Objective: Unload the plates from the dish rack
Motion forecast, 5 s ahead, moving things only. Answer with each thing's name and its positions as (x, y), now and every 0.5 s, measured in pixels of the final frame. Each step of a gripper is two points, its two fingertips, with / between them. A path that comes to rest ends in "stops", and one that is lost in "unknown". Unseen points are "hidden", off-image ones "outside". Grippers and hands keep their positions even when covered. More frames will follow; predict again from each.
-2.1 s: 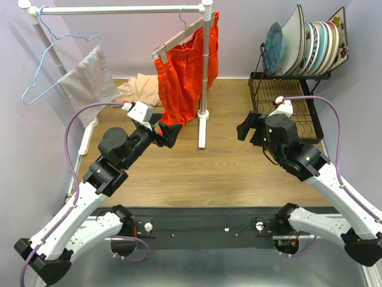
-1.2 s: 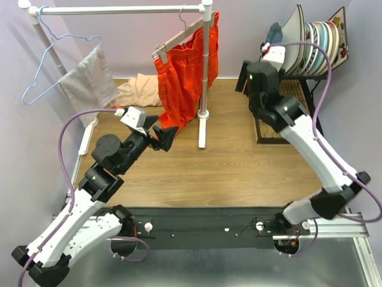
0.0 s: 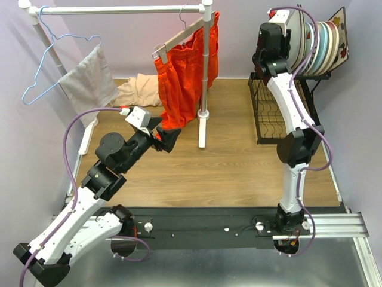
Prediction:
teal scalloped plate: hidden hidden hidden hidden hidden (275, 49) (275, 47) (275, 44) (275, 42) (279, 39) (286, 35)
robot's right gripper: (280, 46)/(289, 47) (279, 47)/(285, 47) (281, 46)/(286, 47) (280, 44)/(283, 44) (281, 40)/(283, 40) (281, 38)/(283, 38) (284, 35)/(286, 35) (283, 36)/(285, 36) (283, 35)/(284, 35) (289, 28)/(290, 27) (290, 25)/(292, 25)

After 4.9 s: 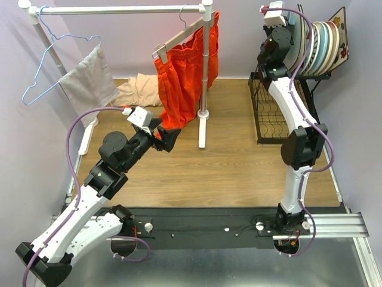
teal scalloped plate: (285, 36) (291, 32) hidden (275, 67) (250, 120) (240, 132) (237, 131) (233, 129) (233, 129) (234, 131) (232, 133)
robot's right gripper: (291, 25)/(292, 25) (296, 18)/(298, 18) (300, 24)/(302, 24) (294, 53)/(296, 53) (266, 112)/(267, 112) (258, 127)/(258, 127) (252, 125)/(252, 125) (249, 126)/(250, 127) (249, 127)/(250, 128) (251, 131)/(251, 132) (247, 130)/(248, 132)

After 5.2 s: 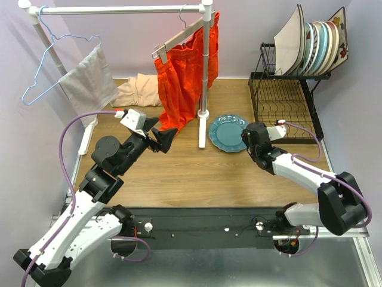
teal scalloped plate: (230, 133) (230, 133) (231, 133) (231, 133) (231, 131) (231, 125) (230, 118) stops
robot's right gripper: (246, 130)/(248, 132) (239, 136)/(243, 143) (228, 149)/(233, 159) (227, 146)/(232, 157) (228, 142)/(232, 152) (234, 134)/(237, 142) (234, 127)/(238, 134) (235, 125)/(241, 134) (225, 102)/(236, 106) (242, 67)/(260, 70) (285, 49)/(300, 54)

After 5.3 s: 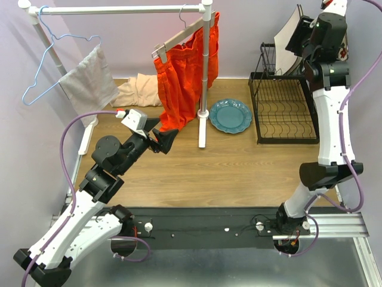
robot's right gripper: (293, 38)/(307, 42) (290, 44)/(302, 46) (293, 45)/(303, 47) (291, 47)/(300, 48) (291, 45)/(299, 46) (291, 45)/(299, 45) (286, 46)/(293, 45) (289, 46)/(290, 46) (289, 45)/(291, 45) (290, 44)/(291, 44) (290, 40)/(291, 40)

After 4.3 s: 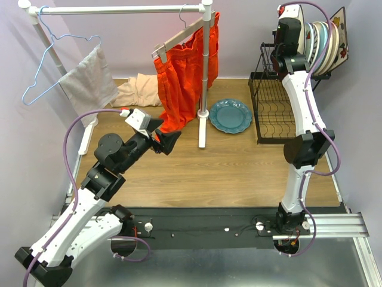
white square plate: (286, 38) (286, 37) (286, 37) (288, 32) (290, 28) (290, 26) (291, 25) (292, 25) (288, 25) (285, 30) (275, 59)
robot's right gripper: (290, 44)/(291, 44) (290, 42)/(291, 42) (290, 40)/(291, 40) (291, 37)/(292, 37) (293, 32)/(295, 32) (294, 31)/(295, 31) (297, 27)/(298, 27) (301, 25)/(302, 26) (299, 28)/(300, 29) (296, 39)/(297, 39) (290, 62)/(291, 62)

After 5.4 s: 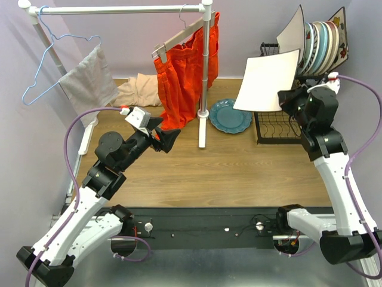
white square plate: (267, 82) (248, 109) (227, 134) (201, 153) (169, 151) (138, 150) (128, 145) (127, 134) (129, 131) stops
robot's left gripper: (163, 118)/(179, 129) (163, 118)/(180, 129) (163, 118)/(179, 128) (162, 118)/(179, 128) (160, 117)/(177, 127) (138, 104)/(158, 114) (133, 108)/(153, 116) (133, 111)/(153, 119) (135, 113)/(155, 120) stops
robot's right gripper: (281, 92)/(282, 92) (265, 120)/(265, 121) (247, 142)/(247, 142) (220, 155)/(221, 155) (185, 156)/(185, 156) (153, 148)/(154, 148) (143, 146)/(144, 146) (138, 138)/(138, 138) (141, 137)/(142, 138) (140, 137)/(141, 138) (140, 140)/(143, 143)

